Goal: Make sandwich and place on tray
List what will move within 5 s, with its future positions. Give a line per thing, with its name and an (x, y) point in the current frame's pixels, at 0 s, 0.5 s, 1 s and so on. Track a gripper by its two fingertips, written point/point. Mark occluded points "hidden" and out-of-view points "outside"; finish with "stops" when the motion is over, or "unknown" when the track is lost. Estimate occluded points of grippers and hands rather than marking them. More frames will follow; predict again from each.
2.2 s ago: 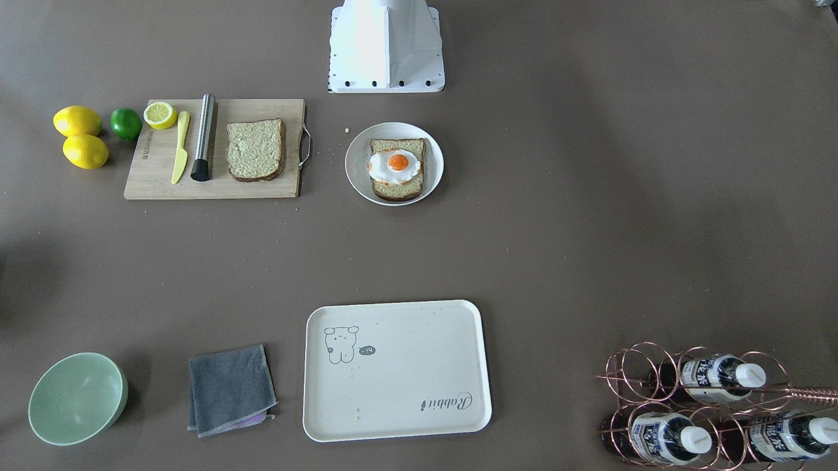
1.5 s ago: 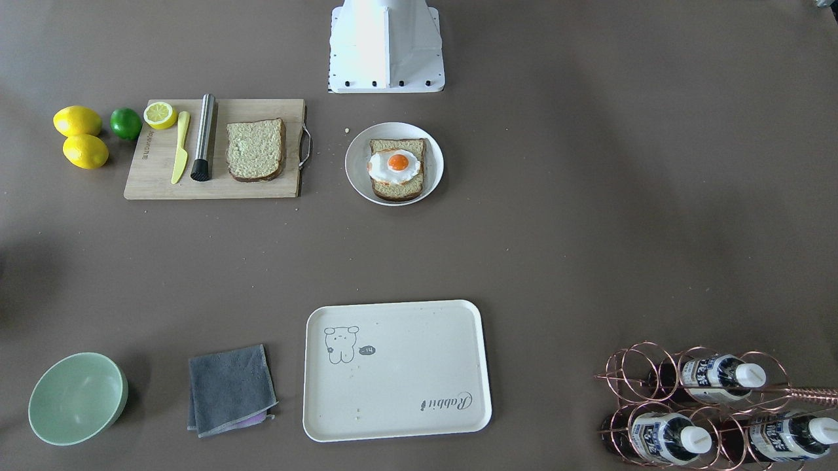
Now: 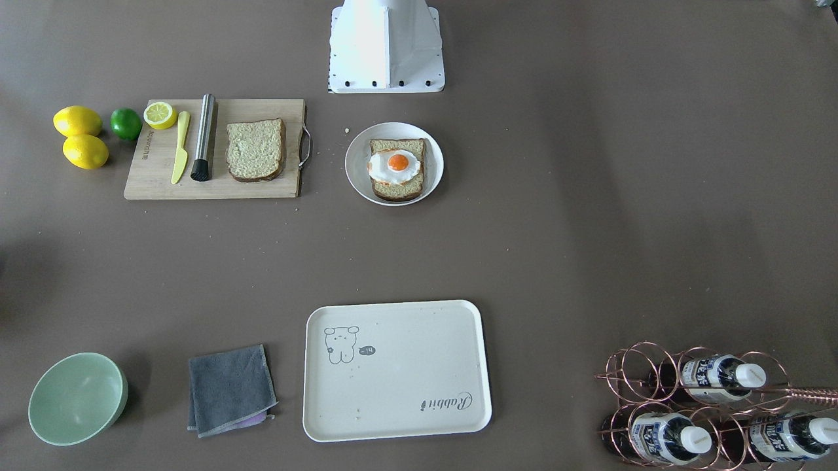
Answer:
robot's right gripper: outside outside outside outside outside outside outside outside outside (55, 109)/(4, 125) (143, 115)/(98, 128)

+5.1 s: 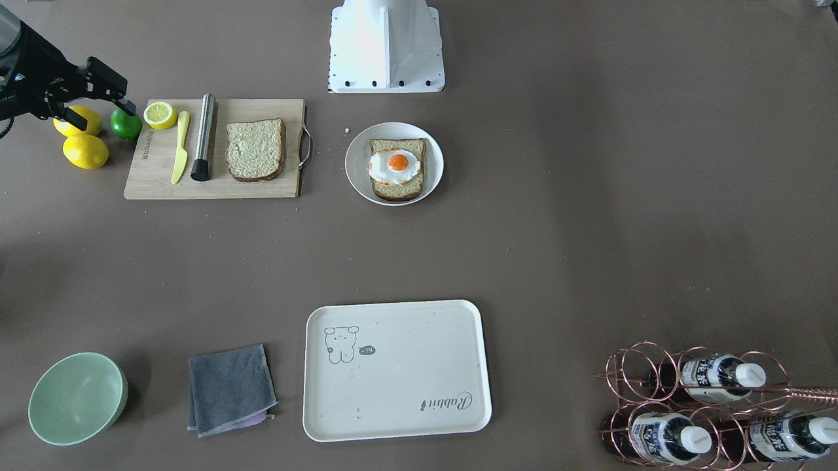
plain bread slice: (255, 149) (255, 149) (255, 149) (255, 149) (256, 149) (259, 149) (276, 147) (318, 142) (351, 145) (384, 148) (400, 150)
robot's right gripper: (151, 116)/(106, 129) (218, 126)/(178, 137) (247, 135)/(216, 142) (249, 142)/(222, 149) (246, 144)/(222, 150) (241, 146)/(237, 147) (256, 135)/(253, 136) (299, 132)/(297, 133) (354, 129)/(352, 130) (379, 139)/(377, 139) (378, 147)/(376, 147)

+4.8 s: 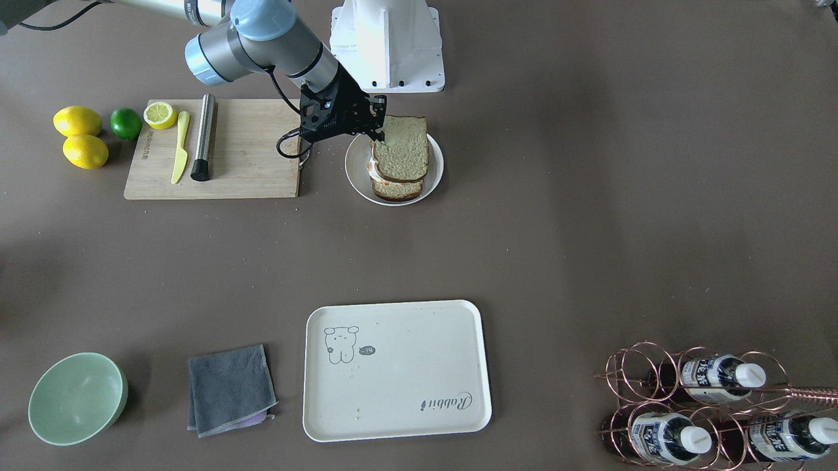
plain bread slice: (401, 149) (400, 152) (400, 154) (399, 156) (399, 156) (399, 156) (399, 156) (399, 156) (399, 156) (397, 151) (397, 170)
robot's left gripper: outside outside outside/(824, 113) (778, 148)/(734, 142) (648, 169)/(608, 165) (550, 169)/(513, 162) (485, 165)/(456, 160) (453, 160)/(428, 157) (444, 160)/(426, 158) (435, 159)/(433, 159) (433, 162)/(432, 162)
robot's right gripper: (379, 143)/(377, 143) (378, 148)/(376, 148) (385, 148)/(364, 153) (341, 164)/(302, 170) (245, 175)/(203, 182) (143, 176)/(99, 187) (74, 167)/(28, 180) (57, 163)/(10, 176) (54, 161)/(8, 174) stops

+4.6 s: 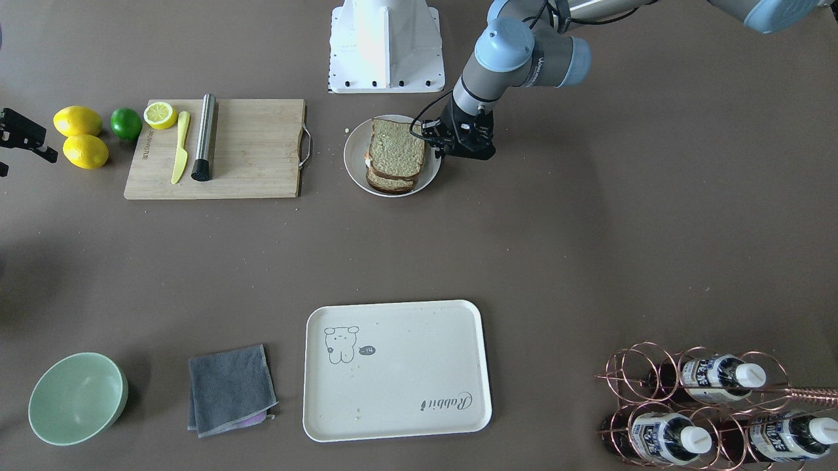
plain bread slice: (397, 149) (397, 176) (397, 212) (398, 278) (399, 336) (399, 348) stops
round white plate: (393, 156) (394, 183) (394, 219) (396, 285) (397, 343) (397, 354) stops
bread slice with fried egg: (394, 161) (396, 190) (397, 228) (399, 295) (399, 352) (399, 363) stops
robot's left gripper: (434, 158)/(433, 158) (435, 166)/(434, 166) (441, 206)/(440, 206) (448, 278)/(447, 278) (450, 333)/(449, 333) (448, 343)/(447, 343) (477, 341)/(449, 345) (529, 271)/(489, 276) (615, 204)/(568, 200) (770, 161)/(711, 152) outside
robot's right gripper: (53, 159)/(7, 172) (53, 157)/(8, 170) (45, 153)/outside (27, 150)/outside (13, 147)/outside (11, 148)/outside (9, 146)/outside (0, 146)/outside outside outside outside

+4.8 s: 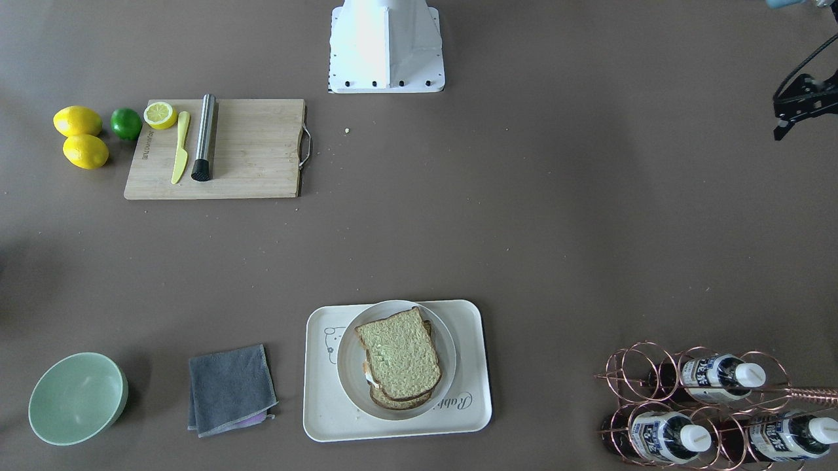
robot's left gripper: outside/(796, 120) outside outside outside outside outside outside outside/(835, 82) stops

